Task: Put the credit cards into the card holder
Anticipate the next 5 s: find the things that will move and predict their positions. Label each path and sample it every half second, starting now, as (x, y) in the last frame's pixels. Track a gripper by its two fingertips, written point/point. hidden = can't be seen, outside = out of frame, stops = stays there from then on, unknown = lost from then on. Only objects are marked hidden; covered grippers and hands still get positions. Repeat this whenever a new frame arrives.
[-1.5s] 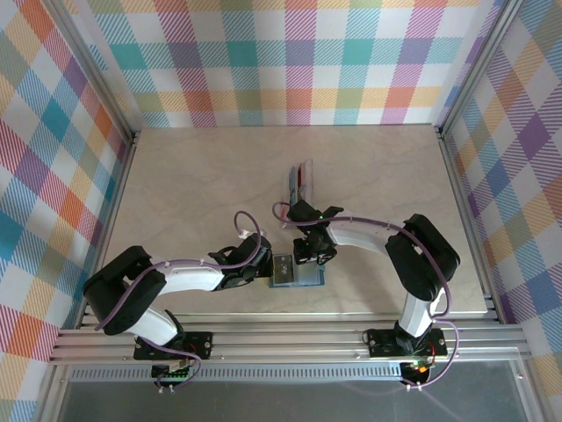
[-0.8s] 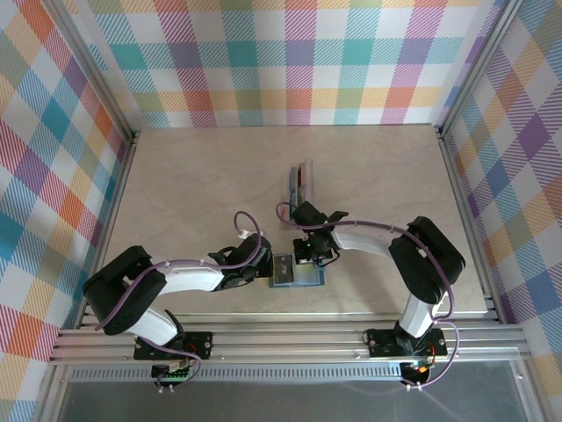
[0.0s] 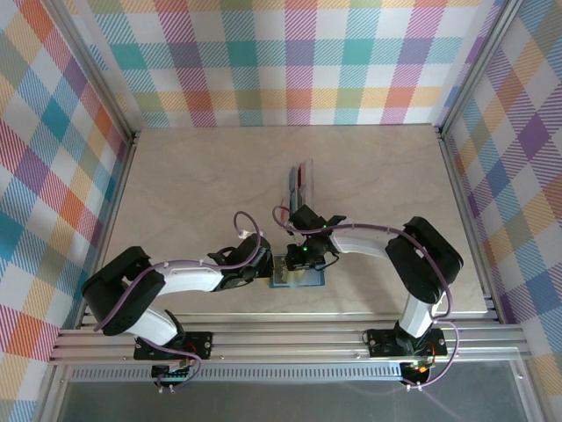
robot's left gripper: (269, 263)/(270, 263) (268, 272)/(273, 272) (281, 275)/(282, 275) (287, 279)/(289, 279) (287, 278)/(288, 278) (288, 278)/(289, 278) (287, 280)/(288, 280) (272, 278)/(277, 279) (247, 274)/(254, 273) (253, 273)/(261, 272) (260, 263)/(268, 262)
robot's right gripper: (290, 268)/(293, 268) (286, 269)/(293, 268) (285, 268)/(292, 268) (284, 268)/(292, 268) (280, 261)/(290, 261) (291, 248)/(303, 248) (287, 268)/(296, 268) (280, 269)/(289, 269) (266, 268)/(277, 268) (275, 260)/(288, 259) (285, 211)/(297, 211)

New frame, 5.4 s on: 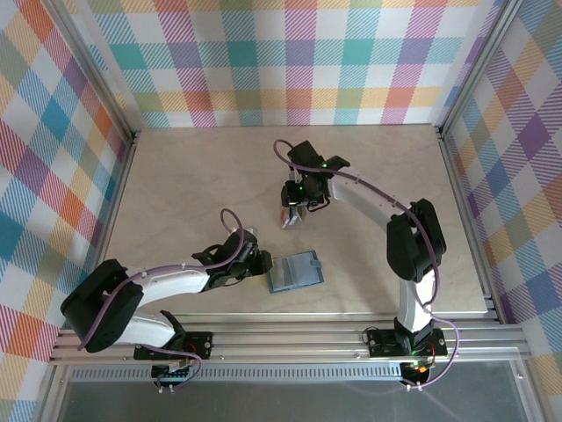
black credit card: hidden hidden hidden (295, 204) (296, 204) (296, 204) (296, 203) (299, 201) (302, 200) (301, 221) (299, 243)
robot's left gripper: (260, 261)/(268, 260) (260, 259)/(269, 258) (260, 260)/(268, 258) (260, 259)/(269, 258) (260, 259)/(269, 258) (260, 259)/(269, 258) (260, 258)/(269, 256) (269, 246)/(277, 244) (281, 232)/(289, 231) (278, 233)/(287, 231) (268, 243)/(276, 241)
robot's right gripper: (287, 203)/(299, 202) (287, 206)/(298, 205) (287, 205)/(295, 206) (288, 204)/(294, 204) (289, 203)/(294, 203) (290, 205)/(294, 205) (294, 204)/(294, 204) (304, 202)/(304, 202) (310, 201)/(310, 201) (309, 198)/(310, 198) (306, 223)/(307, 223)

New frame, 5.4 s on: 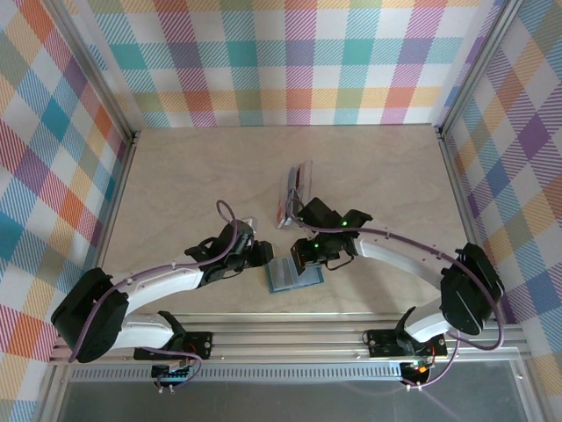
robot's left gripper: (261, 252)/(270, 250) (262, 255)/(271, 254) (266, 265)/(275, 264) (263, 271)/(272, 271) (262, 269)/(271, 269) (269, 272)/(274, 271) (271, 270)/(275, 270) stops
robot's right gripper: (304, 259)/(304, 259) (301, 267)/(301, 267) (297, 268)/(298, 268) (291, 271)/(295, 270) (298, 269)/(298, 269) (305, 270)/(305, 270) (306, 267)/(306, 267) (303, 269)/(303, 269) (301, 272)/(301, 272) (298, 274)/(299, 274) (294, 275)/(294, 275)

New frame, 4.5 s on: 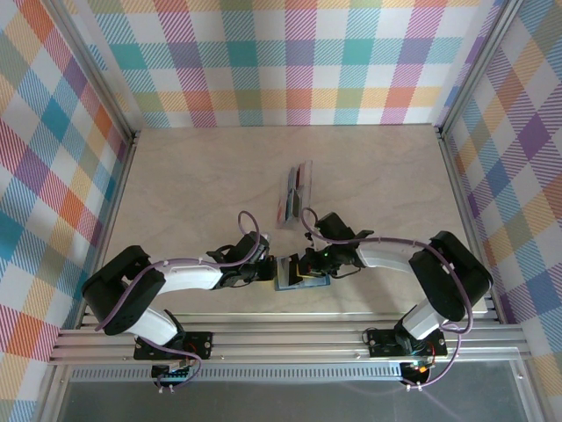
robot's right gripper: (298, 274)/(299, 274) (294, 275)/(294, 275) (290, 277)/(293, 278) (285, 278)/(295, 279) (290, 277)/(305, 276) (301, 260)/(314, 258) (307, 267)/(321, 264) (310, 266)/(315, 265) (309, 264)/(309, 264) (295, 261)/(295, 261) (284, 264)/(290, 264)

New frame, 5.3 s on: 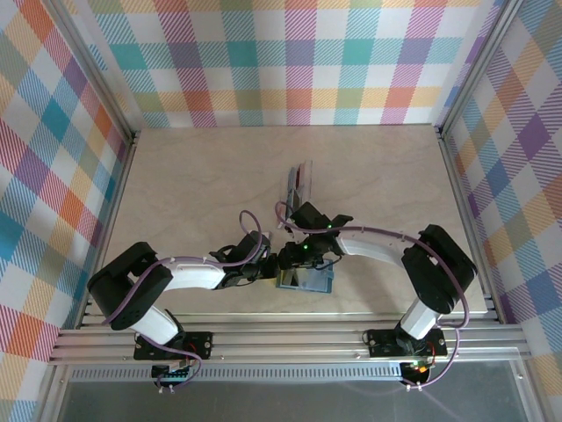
robot's left gripper: (278, 267)/(279, 267) (277, 268)/(278, 267) (277, 268)/(278, 268) (277, 268)/(278, 268) (277, 268)/(278, 268) (277, 268)/(278, 268) (276, 268)/(278, 267) (264, 267)/(269, 266) (260, 261)/(265, 260) stops
robot's right gripper: (281, 267)/(291, 267) (284, 265)/(298, 263) (303, 259)/(320, 259) (306, 264)/(323, 263) (307, 268)/(322, 267) (300, 266)/(311, 266) (283, 270)/(296, 270) (282, 266)/(296, 266) (284, 224)/(297, 223) (284, 206)/(296, 206) (286, 208)/(295, 208)

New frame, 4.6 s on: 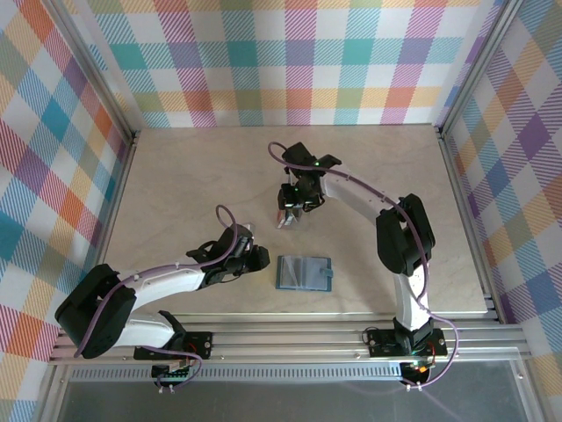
black credit card: (295, 204) (295, 204) (295, 204) (293, 204) (291, 202) (300, 200) (308, 216) (302, 254) (302, 264) (299, 265) (297, 268)
robot's left gripper: (261, 258)/(267, 257) (260, 257)/(266, 255) (261, 257)/(267, 256) (261, 258)/(267, 257) (262, 258)/(267, 257) (262, 259)/(267, 257) (267, 264)/(277, 263) (274, 269)/(280, 270) stops
robot's right gripper: (284, 207)/(295, 207) (286, 208)/(295, 208) (285, 207)/(292, 207) (288, 206)/(291, 206) (295, 204)/(296, 204) (303, 199)/(303, 199) (315, 220)/(315, 220) (308, 261)/(308, 261) (307, 266)/(308, 266) (305, 268)/(305, 268) (303, 271)/(303, 271)

